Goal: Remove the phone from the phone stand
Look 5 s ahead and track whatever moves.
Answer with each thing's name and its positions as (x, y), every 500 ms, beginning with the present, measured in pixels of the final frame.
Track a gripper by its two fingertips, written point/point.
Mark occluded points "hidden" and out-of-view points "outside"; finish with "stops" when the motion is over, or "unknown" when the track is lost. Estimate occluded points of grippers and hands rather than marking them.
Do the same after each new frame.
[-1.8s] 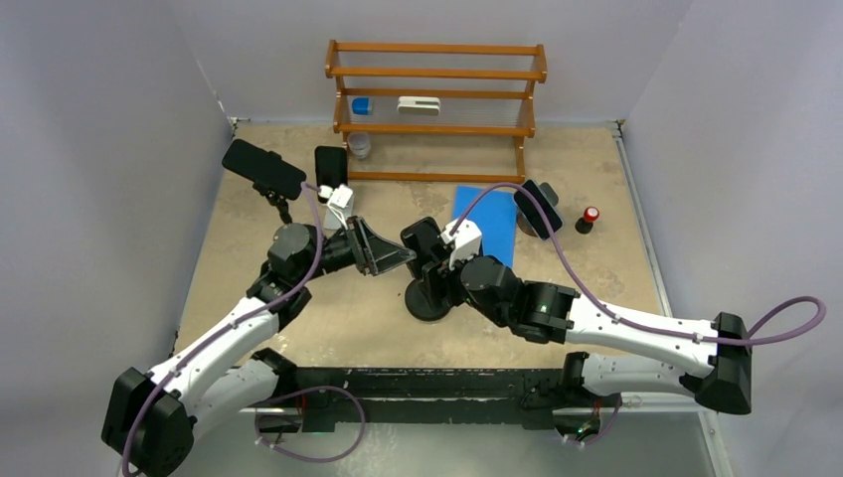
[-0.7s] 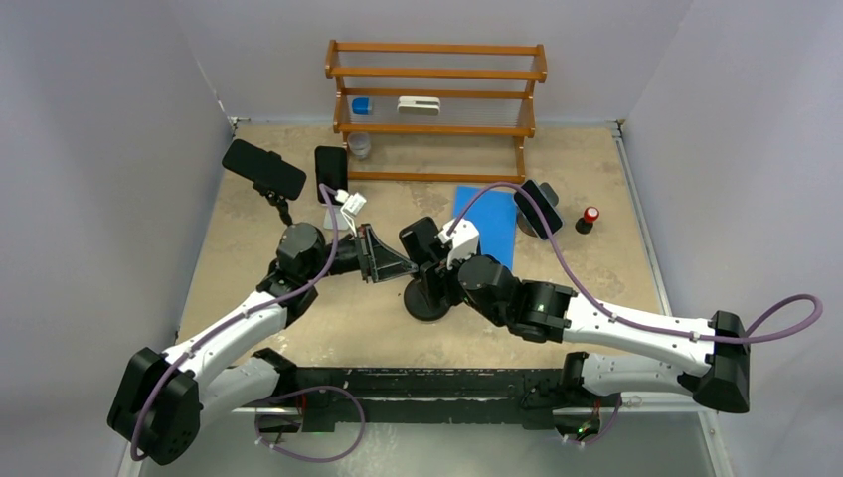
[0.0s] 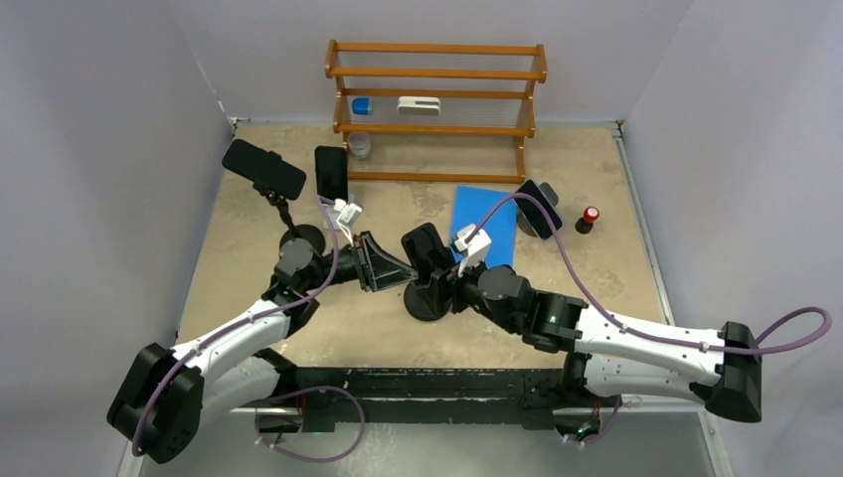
black phone: (428, 252) (427, 258) (429, 248) (426, 225) (414, 206) (411, 196) (409, 194) (387, 208) (372, 249) (377, 293) (382, 318)
robot's left gripper: (416, 269)/(416, 272) (413, 276)/(413, 276) (411, 271)/(414, 273) (393, 234)/(402, 245) (380, 191)/(396, 206) (397, 189)/(407, 196) (409, 193)/(411, 193) (385, 197)/(388, 198) (373, 247)/(376, 248) (381, 296)/(383, 296) (384, 308)/(387, 308)
robot's right gripper: (418, 287)/(445, 270) (416, 295)/(441, 276) (414, 293)/(435, 268) (417, 259)/(443, 234) (397, 236)/(429, 216) (393, 225)/(426, 208) (393, 224)/(426, 207) (395, 223)/(436, 199) (444, 235)/(482, 211) (432, 243)/(469, 219) (433, 247)/(469, 223)

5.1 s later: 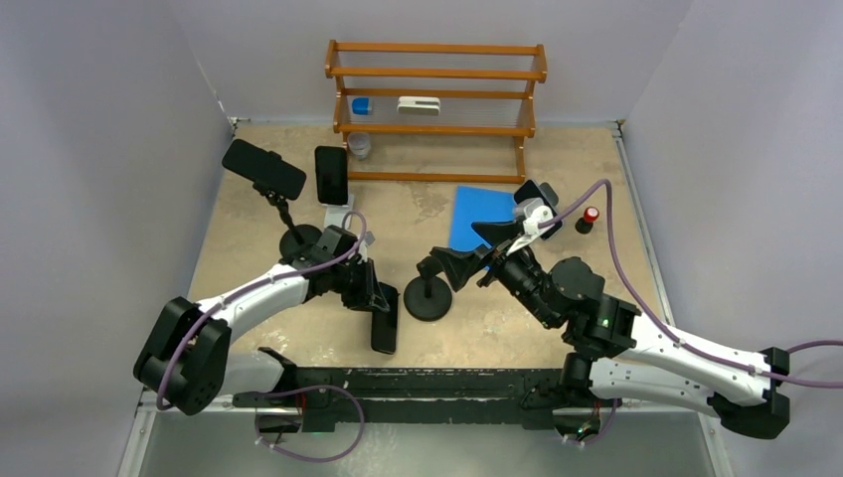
robot's left gripper: (385, 308)/(388, 308) (379, 310)/(386, 308) (363, 311)/(374, 308) (381, 315)/(385, 315) (388, 339)/(390, 339) (391, 342)/(392, 342) (391, 315)/(392, 315) (381, 258)/(388, 261) (378, 242)/(386, 249) (371, 241)/(380, 248) (369, 240)/(377, 247)
robot's right gripper: (434, 246)/(470, 223) (435, 248)/(471, 225) (436, 249)/(472, 226) (434, 250)/(470, 227) (432, 252)/(468, 229) (431, 252)/(467, 230) (433, 256)/(470, 237) (435, 255)/(473, 241) (440, 269)/(473, 253) (430, 292)/(457, 273) (424, 291)/(449, 273)

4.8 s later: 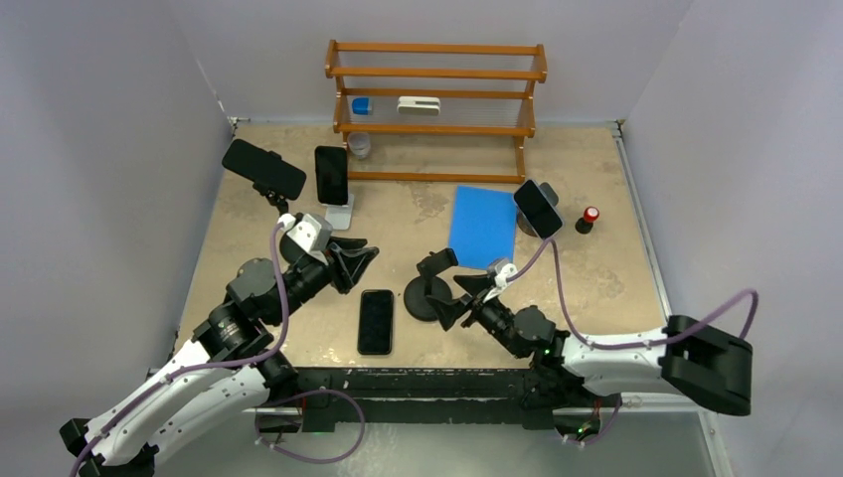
black clamp phone stand with round base: (428, 286) (428, 286) (428, 286) (429, 284) (427, 262) (423, 225) (412, 199) (409, 188) stops
robot's right gripper: (427, 296)/(452, 277) (421, 283)/(443, 269) (415, 276)/(432, 266) (418, 268)/(427, 264) (422, 254)/(431, 250) (417, 204)/(427, 201) (401, 175)/(410, 174) (399, 170)/(408, 169) (402, 165)/(414, 164) (393, 166)/(430, 162) (421, 183)/(461, 179)

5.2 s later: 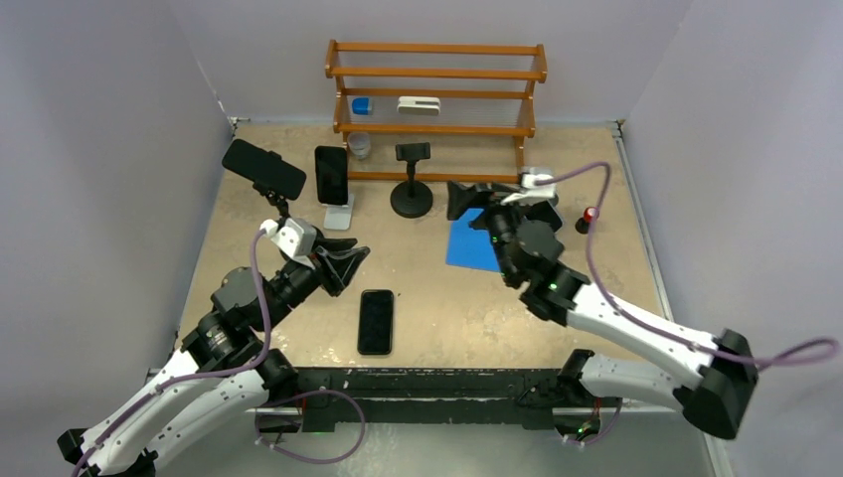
robot's right gripper: (450, 180)/(491, 182) (462, 205)/(499, 205) (492, 159)/(522, 168) (574, 197)/(591, 221) (567, 209)/(585, 229) (559, 210)/(575, 227) (552, 216)/(565, 229) (551, 217)/(558, 224) (552, 214)/(554, 215) stops

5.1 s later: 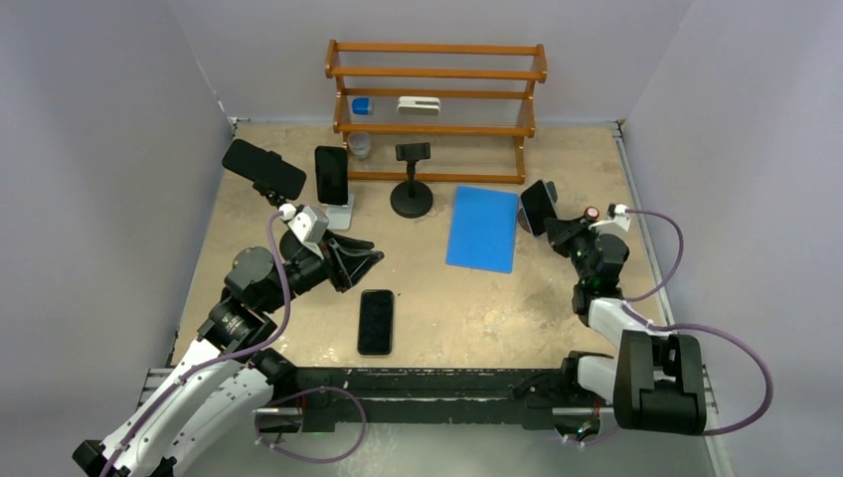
black phone with silver rim: (539, 207) (540, 193) (478, 205) (446, 233) (430, 251) (424, 253) (435, 242) (425, 247) (415, 250) (412, 248) (409, 253)
robot's left gripper: (376, 244)/(383, 251) (376, 244)/(383, 251) (374, 242)/(382, 250) (389, 255)/(397, 273) (401, 259)/(402, 278) (402, 260)/(404, 278) (399, 260)/(400, 280) (407, 245)/(409, 264) (408, 243)/(409, 255) stops
robot's right gripper: (547, 218)/(550, 219) (551, 203)/(553, 204) (493, 215)/(495, 215) (469, 251)/(469, 249) (454, 264)/(453, 262) (450, 265)/(450, 263) (462, 260)/(461, 258) (452, 263)/(452, 261) (444, 264)/(443, 262) (438, 262)/(438, 260) (437, 266)/(437, 257)

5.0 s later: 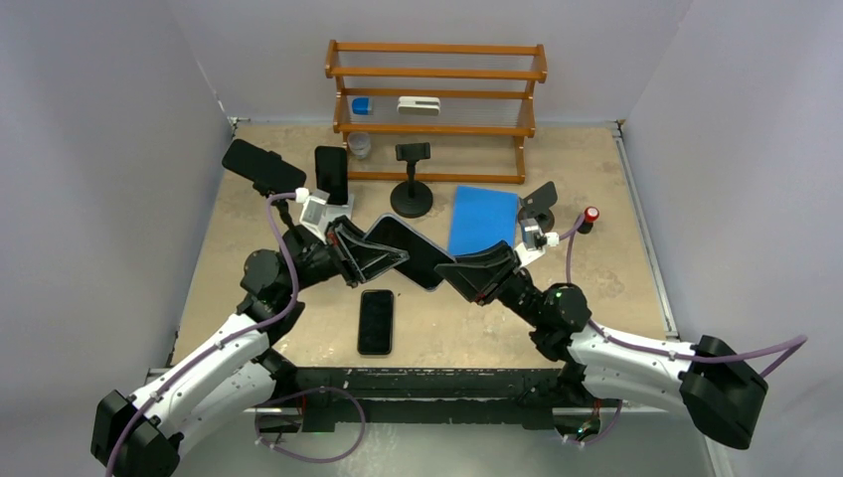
black phone with silver rim: (410, 252) (408, 272) (407, 293) (407, 301) (407, 302) (408, 300) (419, 289) (432, 271) (430, 301) (424, 308) (418, 308)
robot's left gripper: (407, 248)/(407, 250) (407, 258)/(407, 260) (405, 300)/(404, 303) (406, 302)/(405, 306) (407, 301)/(406, 304) (407, 299)/(407, 302) (406, 272)/(410, 289) (363, 241)/(382, 250) (360, 227)/(381, 237) (360, 232)/(379, 243) (360, 232)/(379, 244)
robot's right gripper: (437, 264)/(436, 258) (435, 267)/(440, 243) (426, 309)/(430, 275) (420, 318)/(420, 292) (413, 312)/(414, 293) (410, 309)/(411, 300) (419, 300)/(420, 297) (437, 273)/(438, 271) (430, 308)/(432, 308) (425, 309)/(426, 309) (418, 312)/(419, 313)

